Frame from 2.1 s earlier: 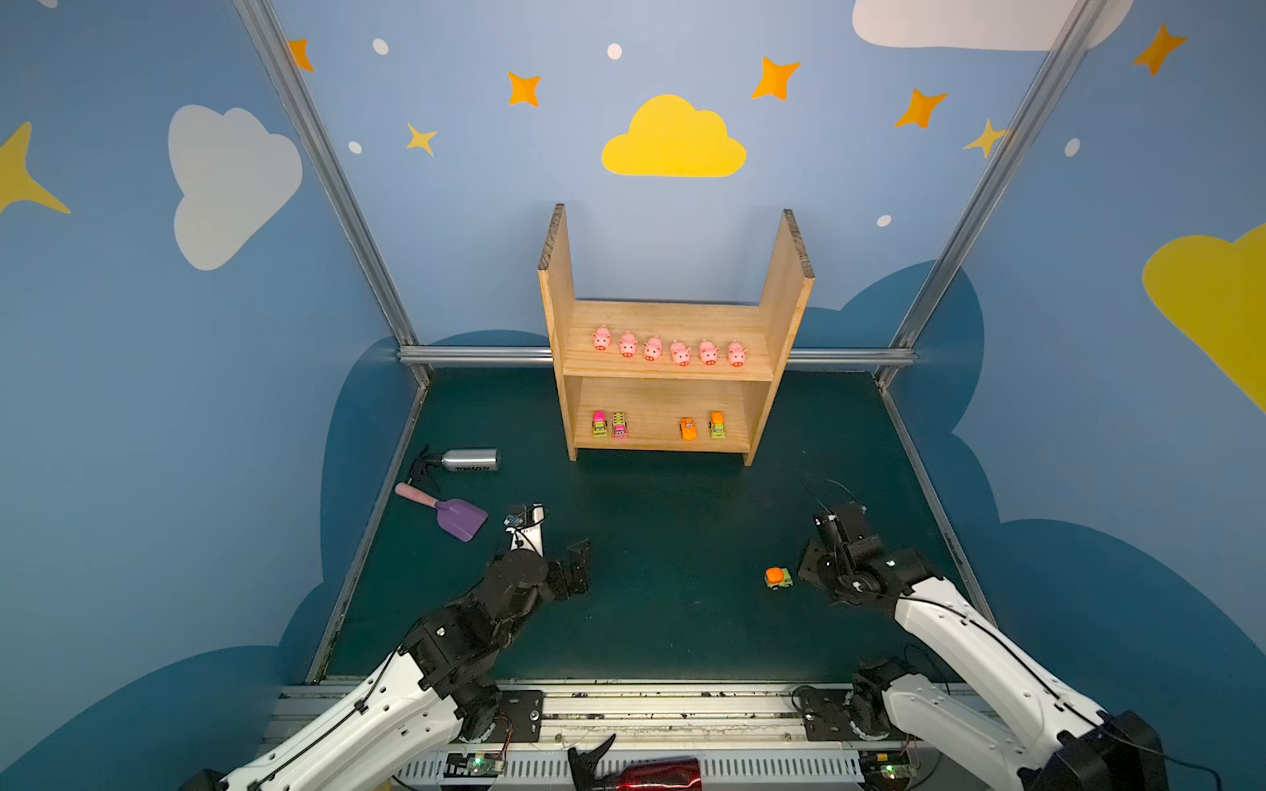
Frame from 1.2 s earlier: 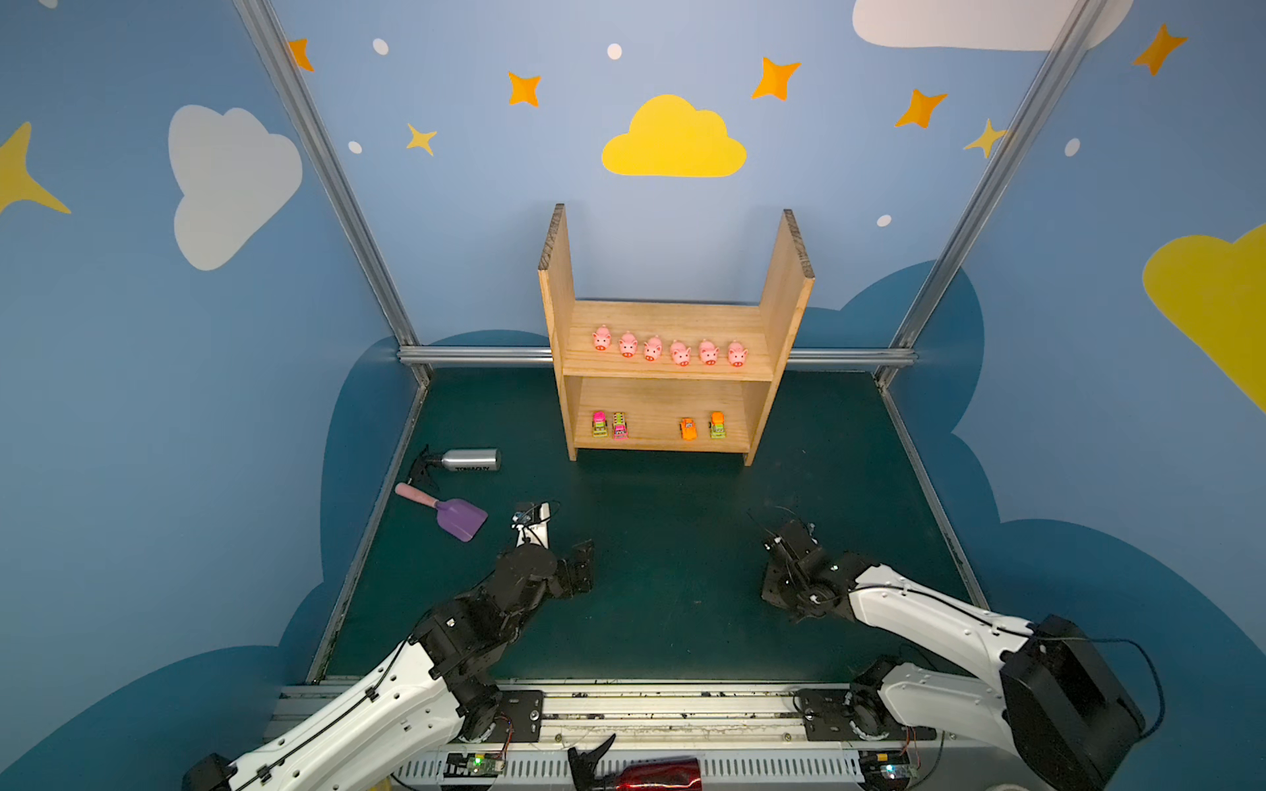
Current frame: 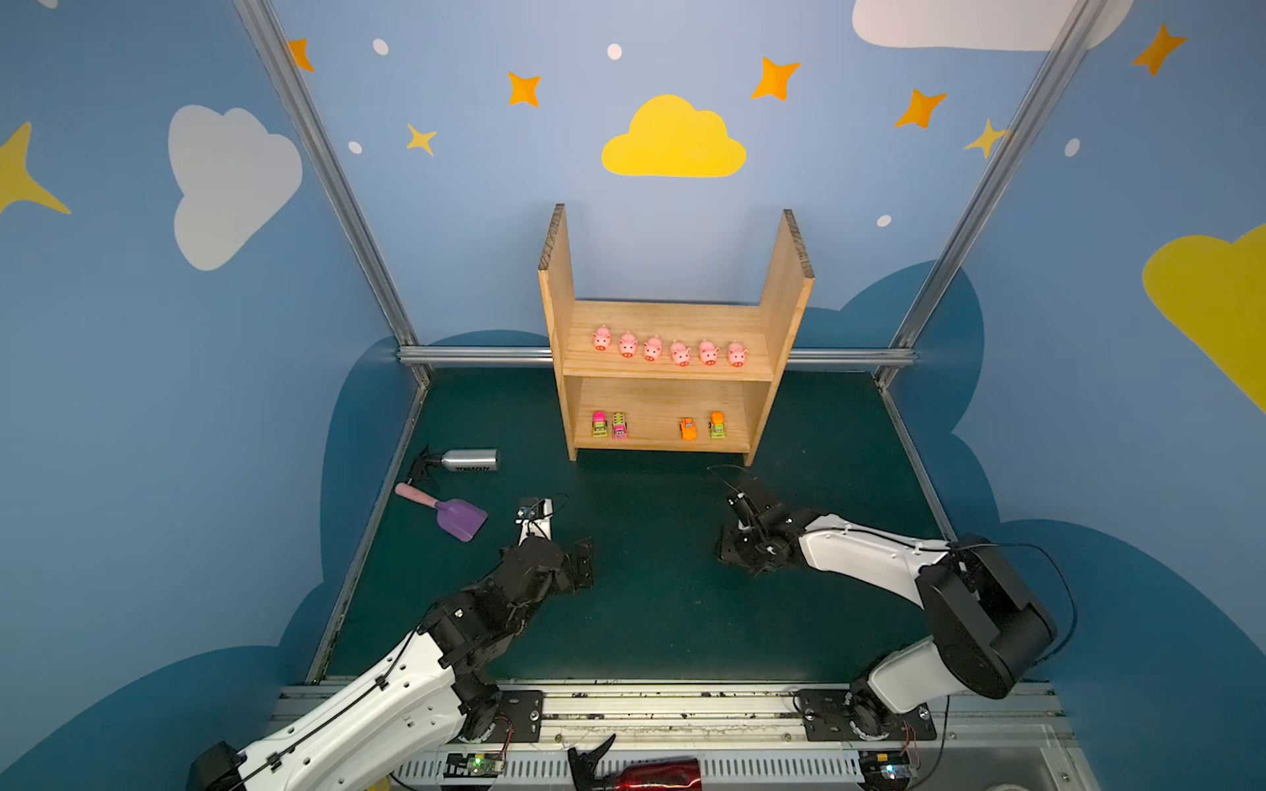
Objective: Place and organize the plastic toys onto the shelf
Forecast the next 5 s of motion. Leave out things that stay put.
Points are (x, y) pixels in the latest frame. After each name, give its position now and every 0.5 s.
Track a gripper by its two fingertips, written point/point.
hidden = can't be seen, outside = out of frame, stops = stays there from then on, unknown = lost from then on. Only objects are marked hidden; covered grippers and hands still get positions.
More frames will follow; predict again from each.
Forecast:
robot's right gripper: (718, 549)/(739, 554) (744, 531)/(782, 534) (746, 546)/(783, 551) (739, 545)/(774, 550) (728, 547)/(761, 550) (737, 552)/(772, 556) (739, 567)/(771, 567) (742, 558)/(768, 559) (741, 553)/(754, 554) (722, 526)/(734, 525) (685, 491)/(696, 489)

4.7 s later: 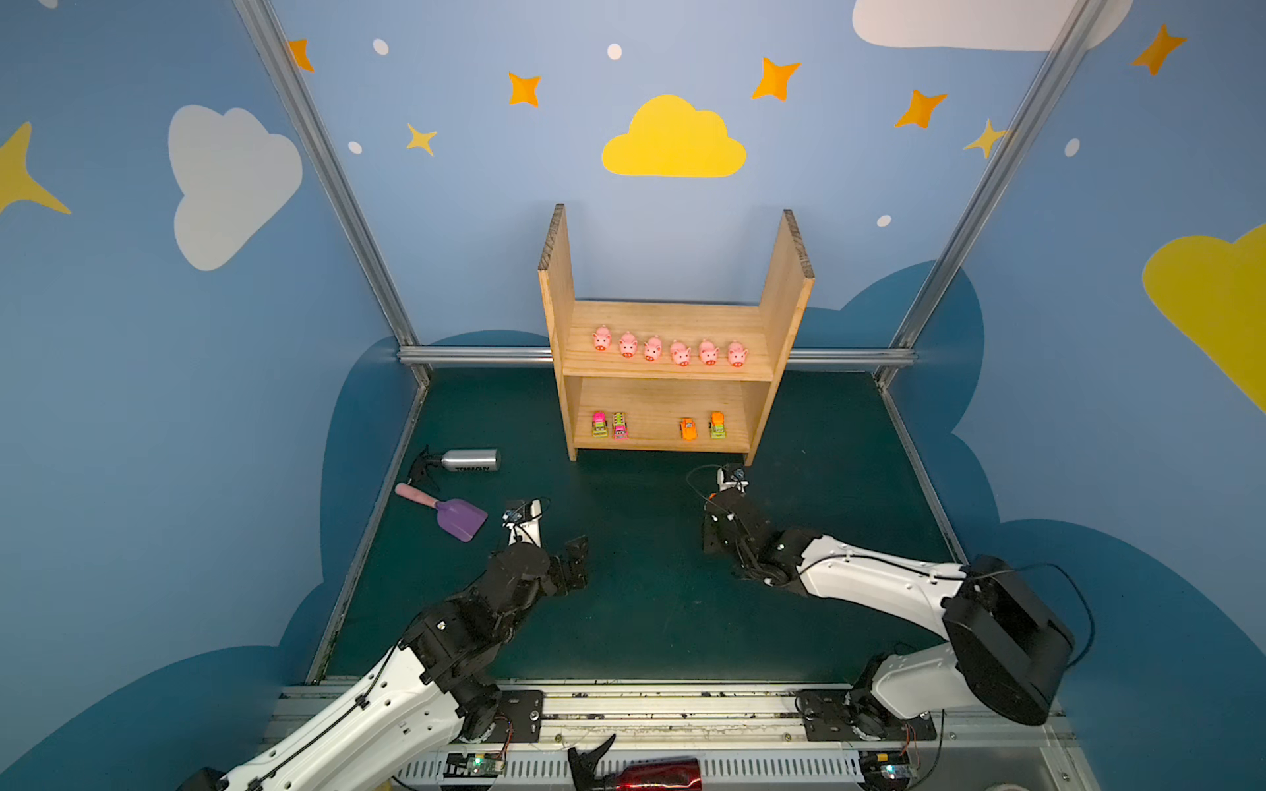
robot's left gripper: (537, 538)/(588, 542) (528, 541)/(580, 543) (517, 541)/(569, 540) (510, 539)/(563, 536) (510, 539)/(563, 537) (508, 539)/(561, 537) (513, 539)/(567, 538) (513, 511)/(568, 511) (489, 495)/(546, 493) (466, 490)/(519, 484) (473, 487)/(521, 481)
robot's right gripper: (708, 515)/(720, 514) (671, 471)/(682, 470) (655, 442)/(665, 441) (651, 430)/(662, 429) (643, 429)/(666, 427) (642, 433)/(669, 429) (662, 468)/(695, 461) (757, 515)/(802, 509) (786, 518)/(836, 518) (804, 505)/(854, 507) (827, 492)/(874, 500)

